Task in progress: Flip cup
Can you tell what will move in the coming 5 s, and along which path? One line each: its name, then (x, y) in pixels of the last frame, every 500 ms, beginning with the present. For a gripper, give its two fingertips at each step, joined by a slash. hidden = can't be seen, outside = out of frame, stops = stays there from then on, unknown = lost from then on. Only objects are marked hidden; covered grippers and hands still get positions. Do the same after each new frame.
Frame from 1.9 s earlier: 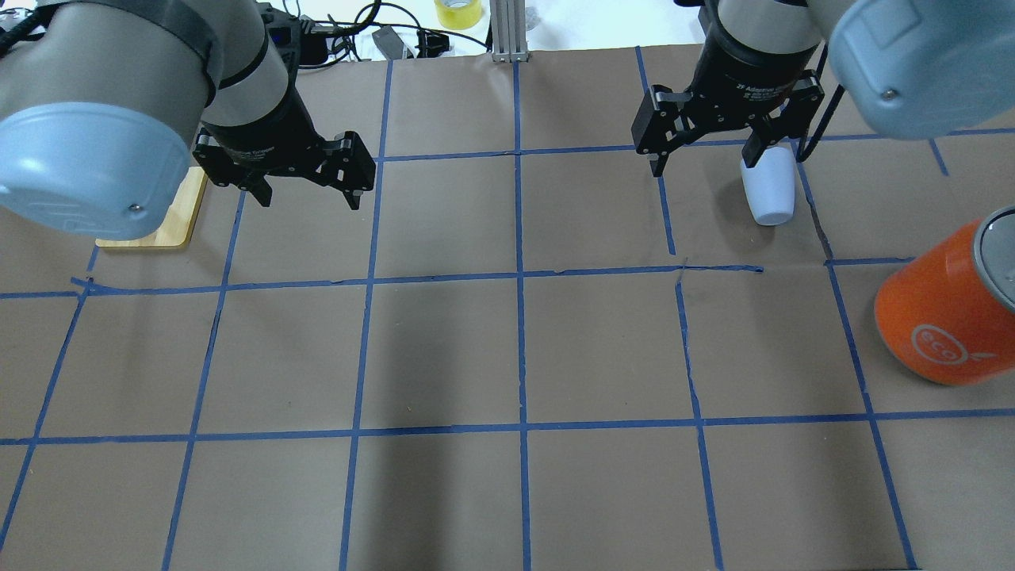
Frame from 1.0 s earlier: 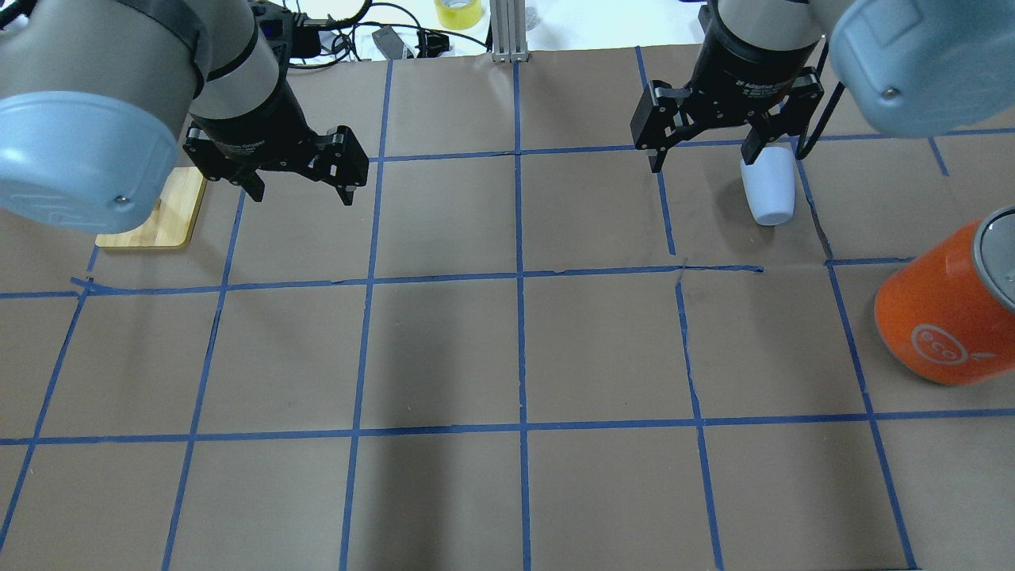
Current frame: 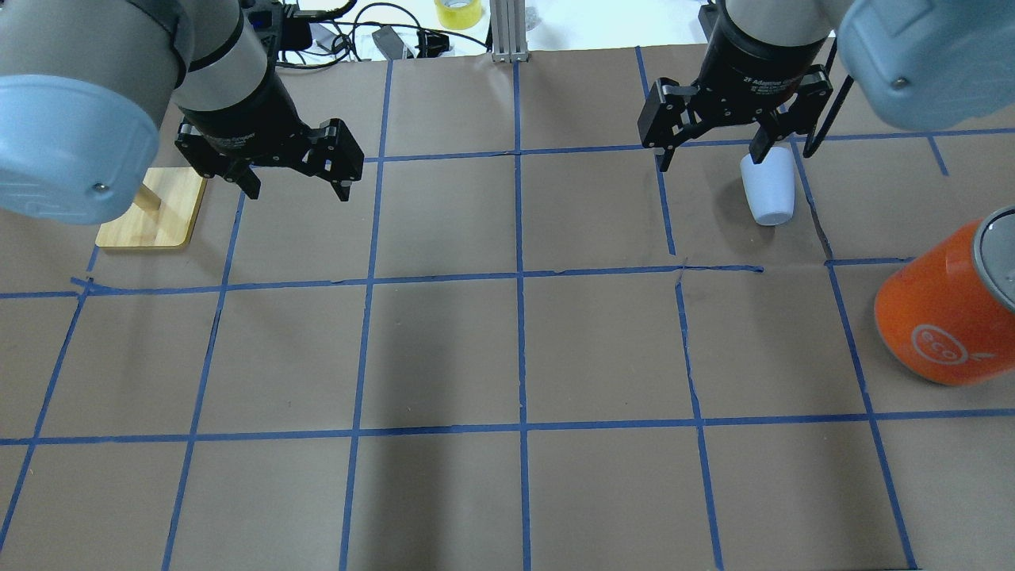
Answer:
pale blue cup: (769, 184) (769, 184) (769, 184) (769, 184) (769, 184) (769, 184) (770, 186) (759, 186) (679, 193) (598, 199) (502, 218)
robot's right gripper: (665, 163)/(751, 157) (668, 157)/(755, 150) (729, 126)/(816, 126) (774, 131)/(846, 133) (765, 160)/(824, 162) (751, 176)/(805, 178) (746, 186)/(794, 187) (739, 176)/(784, 173) (641, 178)/(682, 162) (542, 215)/(570, 183) (500, 240)/(508, 199)

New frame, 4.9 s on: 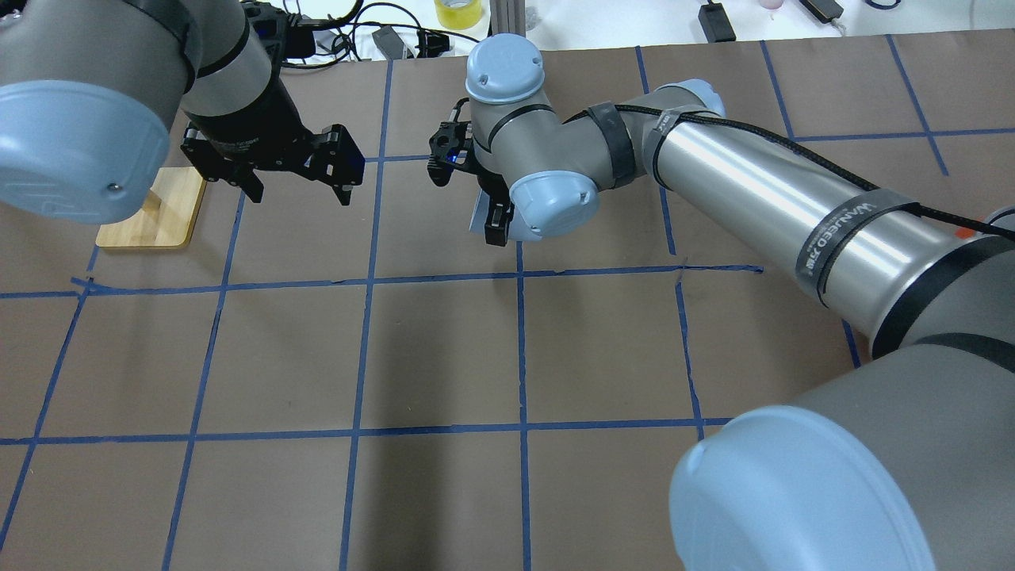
pale blue cup: (504, 216) (486, 232) (480, 248) (479, 252) (479, 252) (479, 252) (479, 252) (479, 252) (479, 252) (481, 251) (480, 238)
robot's left gripper: (263, 196)/(344, 198) (265, 197)/(345, 199) (267, 197)/(346, 199) (268, 198)/(347, 200) (310, 207)/(382, 206) (358, 228)/(415, 218) (409, 242)/(455, 230) (431, 257)/(472, 243) (442, 257)/(477, 241) (464, 250)/(486, 237) (475, 238)/(480, 235)
robot's right gripper: (503, 237)/(513, 196) (487, 256)/(486, 215) (491, 268)/(489, 219) (512, 255)/(512, 203) (572, 208)/(585, 148) (636, 185)/(673, 128) (665, 156)/(730, 115) (700, 140)/(784, 120) (702, 134)/(793, 128) (702, 132)/(793, 127) (706, 125)/(797, 119)

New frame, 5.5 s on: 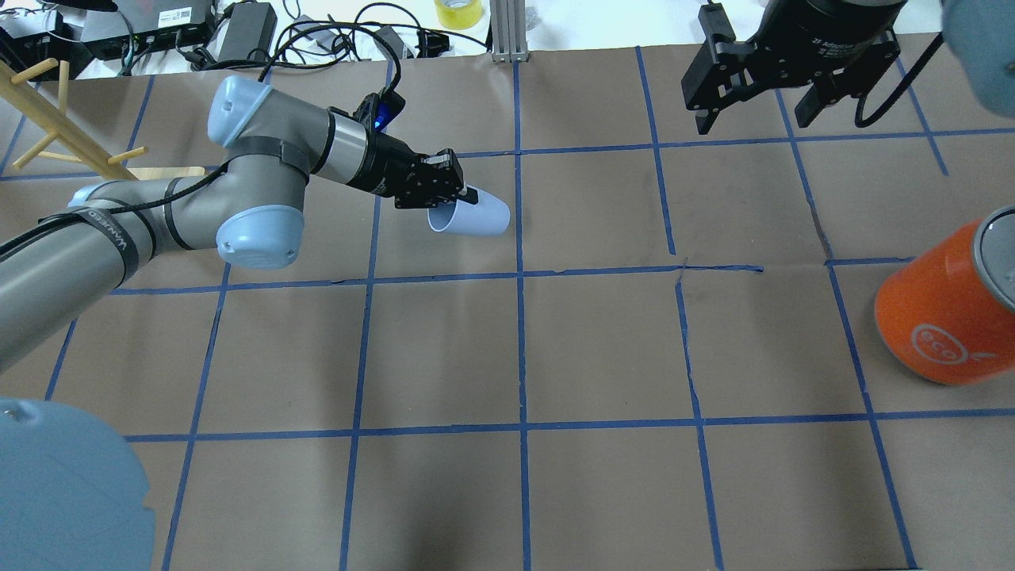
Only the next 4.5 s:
pale blue cup: (469, 211) (411, 190) (351, 169) (290, 165) (283, 180) (289, 186) (295, 185) stops
robot's left gripper: (473, 203)/(476, 201) (426, 178)/(428, 177) (361, 160)/(363, 160) (311, 160)/(314, 161) (302, 177)/(305, 177) (301, 184)/(312, 186) (266, 162)/(322, 173) (249, 150)/(313, 159) (237, 152)/(314, 154) (220, 161)/(302, 161)

